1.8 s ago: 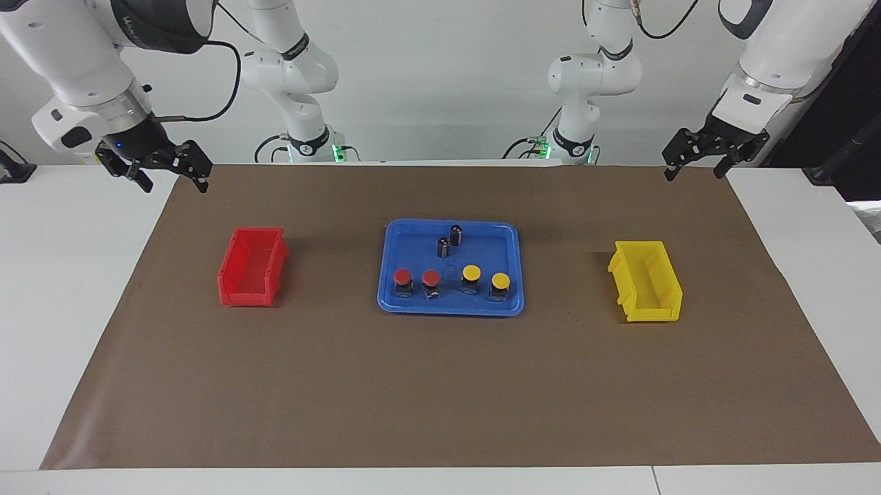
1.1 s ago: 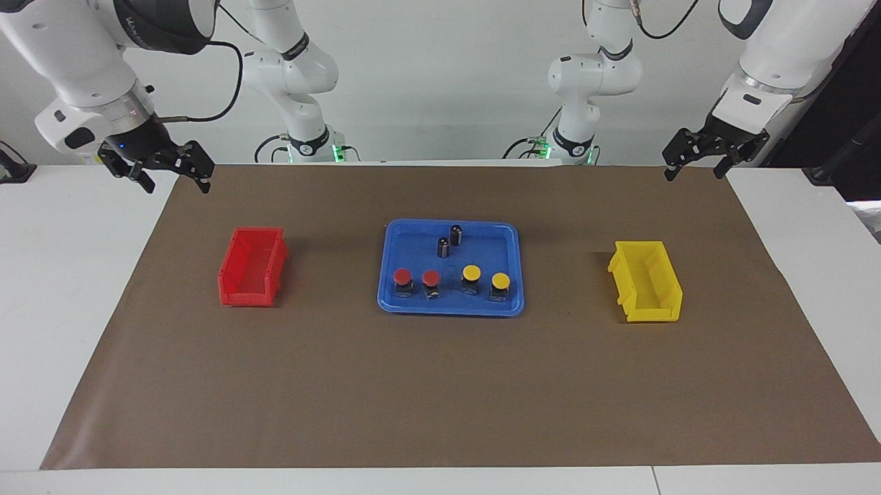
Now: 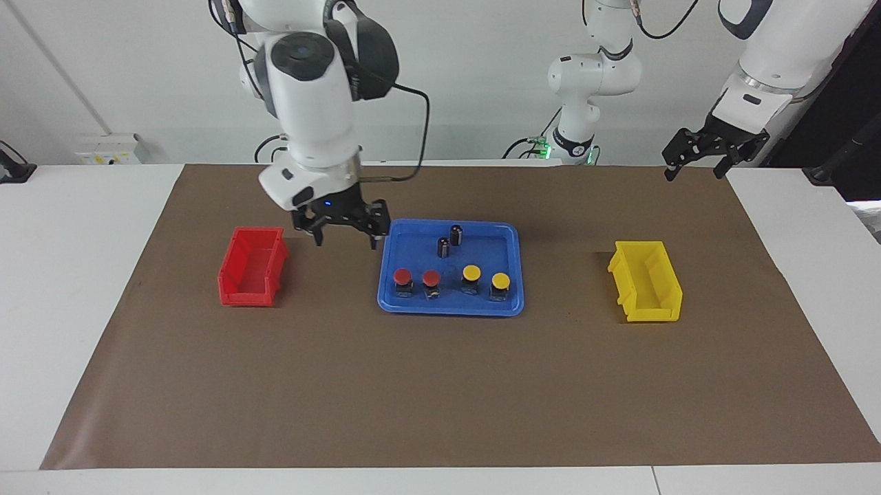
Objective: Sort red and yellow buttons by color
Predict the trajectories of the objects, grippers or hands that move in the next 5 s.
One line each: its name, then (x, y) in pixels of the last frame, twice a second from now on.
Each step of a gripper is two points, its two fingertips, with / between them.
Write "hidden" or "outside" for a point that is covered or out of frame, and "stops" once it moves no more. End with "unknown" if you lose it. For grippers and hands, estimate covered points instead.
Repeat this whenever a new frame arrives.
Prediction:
red push button: (403, 282) (403, 282) (403, 282) (403, 282) (403, 282) (403, 282) (403, 282) (397, 281) (311, 261) (243, 249) (248, 252)
robot's left gripper: (672, 176)/(718, 174) (672, 176)/(718, 174) (672, 176)/(718, 174) (672, 176)/(718, 174) (663, 178)/(708, 175) (589, 200)/(632, 197) (512, 242)/(551, 235) (496, 270)/(533, 261) (490, 280)/(524, 271) (489, 284)/(518, 276) (491, 286)/(508, 281)
robot's right gripper: (324, 243)/(373, 246) (377, 282)/(418, 285) (385, 283)/(420, 285) (383, 281)/(417, 283) (384, 282)/(415, 283) (389, 284)/(415, 285) (393, 281)/(416, 282) (391, 283)/(406, 283) (289, 256)/(305, 256) (220, 245)/(235, 245) (243, 252)/(257, 251)

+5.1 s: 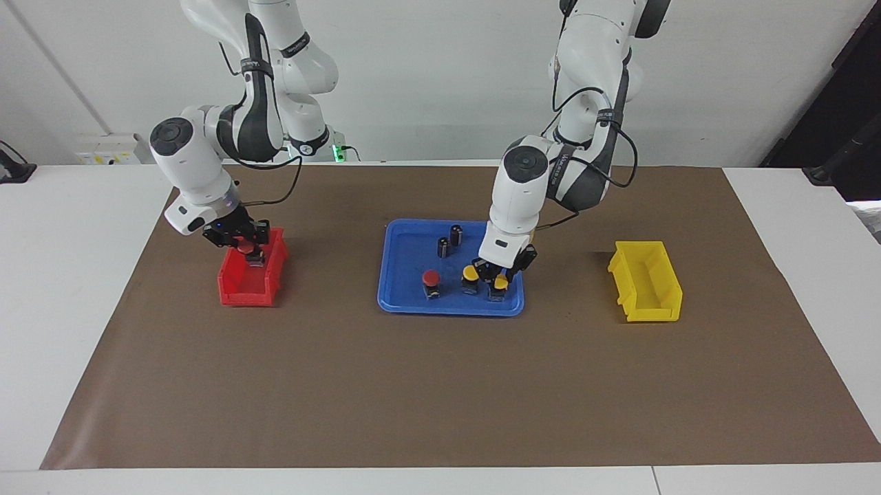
red push button: (431, 283) (431, 283) (431, 283) (431, 283) (431, 283) (431, 283) (431, 283) (431, 283) (428, 283) (391, 279) (318, 273)
yellow push button: (498, 286) (551, 256) (661, 261) (665, 259) (655, 261) (646, 263) stops
robot's left gripper: (491, 286)/(507, 282) (545, 254)/(562, 247) (667, 256)/(682, 251) (664, 255)/(679, 250) (653, 262)/(667, 258) (640, 263)/(654, 259) (634, 258)/(668, 251) (654, 206)/(696, 200) (648, 202)/(690, 197) (647, 203)/(690, 198) (569, 232)/(609, 227)
robot's right gripper: (244, 252)/(258, 252) (252, 257)/(266, 256) (249, 257)/(271, 255) (242, 251)/(265, 249) (253, 246)/(283, 243) (415, 269)/(444, 268) (424, 287)/(451, 287) (419, 284)/(445, 283) (421, 283)/(444, 282) (420, 282)/(437, 281) (251, 252)/(271, 249)

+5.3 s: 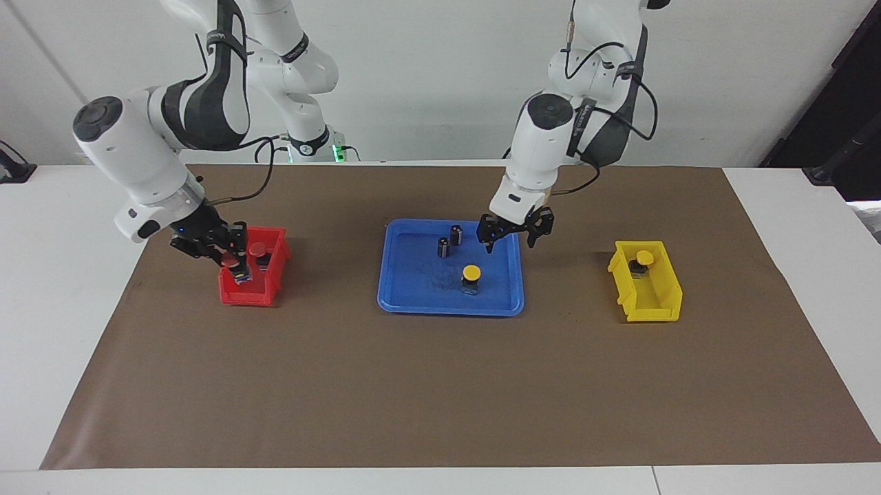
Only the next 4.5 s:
red push button: (235, 268) (241, 270) (242, 272) (249, 274) stops
yellow push button: (471, 279) (471, 279) (471, 279) (472, 276) (499, 268) (607, 277) (656, 290) (654, 292) (651, 298) (651, 298)
robot's left gripper: (488, 253)/(526, 247) (462, 281)/(500, 274) (456, 280)/(493, 274) (463, 279)/(479, 275) (486, 267)/(502, 260) (624, 275)/(639, 265) (665, 290)/(679, 281) (656, 290)/(669, 282) (648, 300)/(663, 291) (665, 269)/(689, 259)
robot's right gripper: (226, 264)/(244, 262) (230, 267)/(248, 264) (233, 269)/(250, 268) (240, 273)/(257, 271) (243, 275)/(260, 273) (239, 275)/(260, 273) (225, 266)/(250, 262) (183, 222)/(232, 216) (161, 197)/(212, 195) (161, 191)/(211, 189)

